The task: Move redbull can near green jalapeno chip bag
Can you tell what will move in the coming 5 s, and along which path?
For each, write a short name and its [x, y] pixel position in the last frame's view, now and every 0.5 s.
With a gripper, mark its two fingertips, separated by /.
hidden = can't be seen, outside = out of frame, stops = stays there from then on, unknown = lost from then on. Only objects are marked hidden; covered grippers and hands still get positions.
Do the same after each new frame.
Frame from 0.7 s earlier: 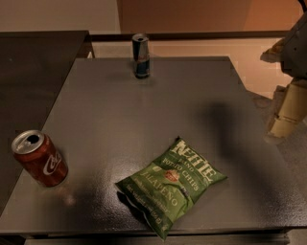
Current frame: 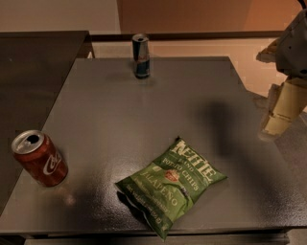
robot gripper: [265, 137]/[258, 57] [240, 123]/[242, 53] [219, 107]/[230, 47] [200, 91]/[219, 40] [179, 79]/[203, 37] [165, 74]/[189, 36] [152, 71]/[177, 37] [141, 68]/[164, 37] [133, 65]/[153, 37] [130, 61]/[146, 38] [132, 58]/[144, 40]

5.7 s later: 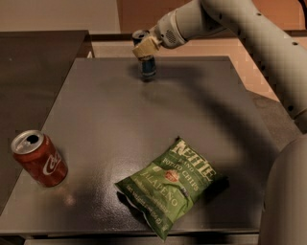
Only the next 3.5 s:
blue and silver Red Bull can: [145, 54] [152, 63] [161, 74] [163, 87] [159, 100] [160, 106] [160, 111] [160, 116]
robot gripper: [136, 54]/[142, 44] [142, 62]/[149, 51] [152, 72]/[159, 60] [155, 85]/[161, 71] [151, 99]/[156, 83] [151, 106]/[157, 90] [150, 113]/[157, 96] [150, 120]/[157, 102]

